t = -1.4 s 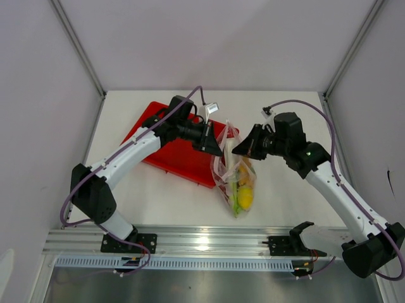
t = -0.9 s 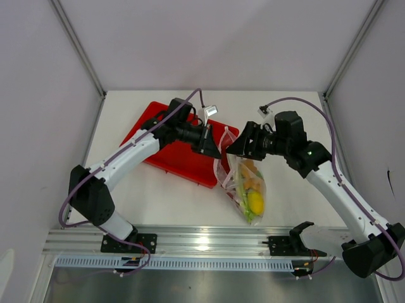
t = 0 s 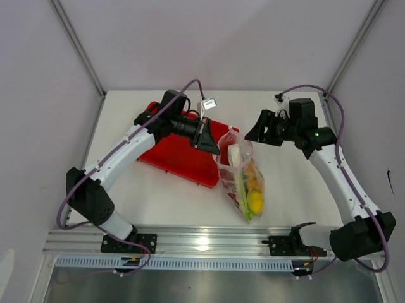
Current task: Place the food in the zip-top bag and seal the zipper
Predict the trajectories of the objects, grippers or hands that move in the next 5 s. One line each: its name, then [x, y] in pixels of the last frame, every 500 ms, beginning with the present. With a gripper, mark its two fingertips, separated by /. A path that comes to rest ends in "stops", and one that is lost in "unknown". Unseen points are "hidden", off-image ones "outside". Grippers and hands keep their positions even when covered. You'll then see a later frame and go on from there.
clear zip-top bag of toy food: [240, 175] [235, 177] [231, 178] [229, 178] [228, 179] [220, 181] [218, 182] stops
robot's left gripper: [220, 153]/[220, 153] [219, 153]/[219, 153] [214, 161]/[214, 161] [210, 168]/[210, 168] [210, 164]/[210, 164] [210, 162]/[210, 162] stops
robot's right gripper: [246, 137]/[258, 140] [251, 126]/[260, 128] [261, 126]/[272, 130] [252, 152]/[260, 154] [256, 182]/[261, 184] [231, 202]/[236, 202] [208, 206]/[212, 206] [225, 189]/[233, 188] [236, 155]/[246, 154] [229, 153]/[233, 148] [224, 148]/[226, 142]

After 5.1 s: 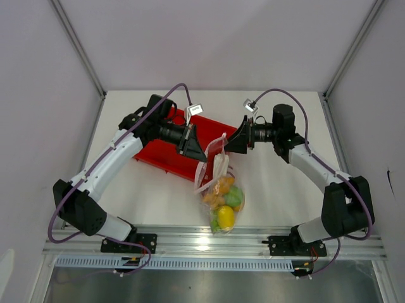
robot's left gripper: [207, 160]/[207, 160] [207, 161]/[207, 161] [207, 160]/[207, 160] [204, 152]/[208, 153] [195, 141]/[205, 143] [190, 141]/[201, 142] [177, 138]/[190, 137] [170, 151]/[184, 148] [173, 141]/[190, 142] [180, 125]/[200, 134] [179, 117]/[201, 127]
robot's right gripper: [223, 149]/[225, 142] [217, 147]/[217, 144] [222, 144]/[222, 144] [224, 149]/[224, 149] [229, 152]/[229, 152] [232, 152]/[232, 152] [237, 151]/[237, 151] [233, 155]/[233, 155] [234, 158]/[234, 158] [236, 161]/[236, 161] [235, 162]/[235, 162]

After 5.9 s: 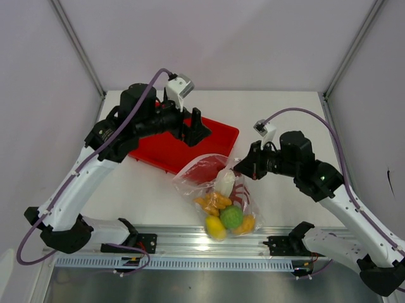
clear zip-top bag of toy food: [219, 196] [218, 198] [217, 199] [217, 199] [217, 199] [218, 199] [220, 201] [219, 204] [216, 206] stops
robot's left gripper: [193, 116]/[211, 131] [217, 138]/[227, 155] [229, 149]/[232, 160] [233, 155]/[236, 166] [236, 161]/[237, 167] [237, 167]/[237, 167] [238, 170]/[238, 170] [236, 174]/[236, 174] [235, 178]/[235, 178] [232, 178]/[232, 178] [231, 174]/[231, 174]
robot's right gripper: [234, 168]/[234, 168] [233, 170]/[233, 170] [232, 172]/[232, 172] [232, 172]/[232, 172] [231, 172]/[231, 172] [232, 172]/[232, 172] [237, 173]/[237, 173] [229, 184]/[232, 178] [228, 185]/[228, 184] [225, 184]/[225, 184] [227, 179]/[227, 179]

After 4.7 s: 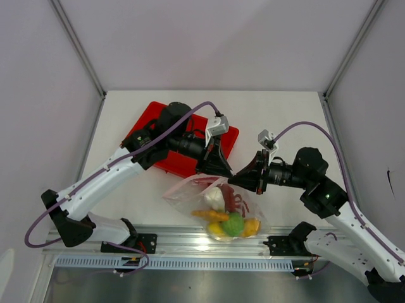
clear zip-top bag of toy food: [218, 207] [219, 207] [218, 208] [217, 208] [213, 208] [226, 205] [222, 207] [213, 208] [214, 206] [219, 206] [216, 207]
robot's left gripper: [232, 175]/[232, 175] [230, 175]/[230, 175] [229, 178]/[229, 178] [229, 177]/[229, 177] [229, 175]/[229, 175] [228, 167]/[228, 167] [224, 173]/[224, 173] [225, 173]/[225, 173] [225, 169]/[225, 169] [223, 169]/[223, 169] [219, 172]/[219, 172]
robot's right gripper: [228, 179]/[228, 179] [223, 186]/[224, 177] [219, 185]/[219, 181] [220, 194]/[219, 185] [215, 186]/[215, 186] [223, 173]/[223, 173] [216, 181]/[217, 175] [211, 187]/[211, 182] [210, 181]/[210, 181] [215, 173]/[215, 173] [211, 181]/[213, 175]

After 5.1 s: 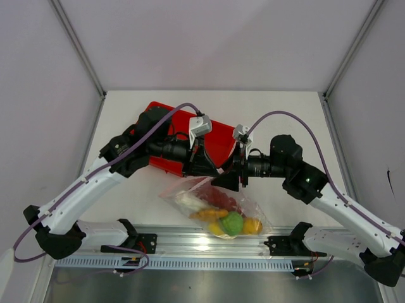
robot's left gripper: [219, 173]/[219, 173] [219, 175]/[219, 175] [221, 166]/[221, 166] [220, 164]/[220, 164] [216, 166]/[216, 166] [217, 166]/[217, 166] [218, 170]/[218, 170] [219, 170]/[219, 170] [214, 157]/[216, 171] [214, 160]/[216, 172] [216, 169]/[216, 171]
robot's right gripper: [211, 183]/[213, 173] [210, 185]/[210, 185] [216, 168]/[216, 168] [219, 166]/[219, 166] [217, 169]/[225, 155] [217, 182]/[223, 163] [214, 181]/[214, 176] [213, 179]/[213, 179] stops

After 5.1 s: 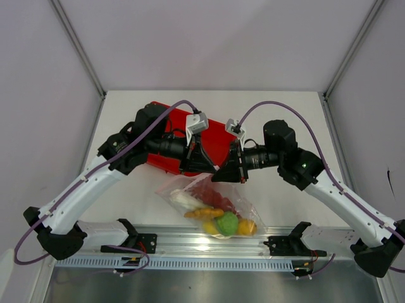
clear zip-top bag of toy food: [212, 206] [211, 200] [210, 195] [206, 188] [200, 184] [201, 186] [203, 189] [206, 188] [210, 188] [213, 186] [216, 185]
robot's left gripper: [216, 170]/[216, 170] [219, 169]/[219, 169] [219, 167]/[219, 167] [219, 152]/[219, 152] [225, 161]/[225, 161] [228, 163]/[228, 163] [229, 163]/[229, 163] [228, 162]/[228, 162] [225, 160]/[225, 160] [224, 154]/[224, 154] [224, 154]/[224, 154]
robot's right gripper: [211, 179]/[211, 179] [215, 175]/[215, 175] [218, 168]/[218, 168] [209, 157]/[209, 157] [211, 176]/[213, 170] [210, 184]/[212, 174] [210, 175]/[210, 169] [206, 172]/[206, 170] [209, 167]/[209, 167] [212, 160]/[212, 160] [213, 158]/[213, 158]

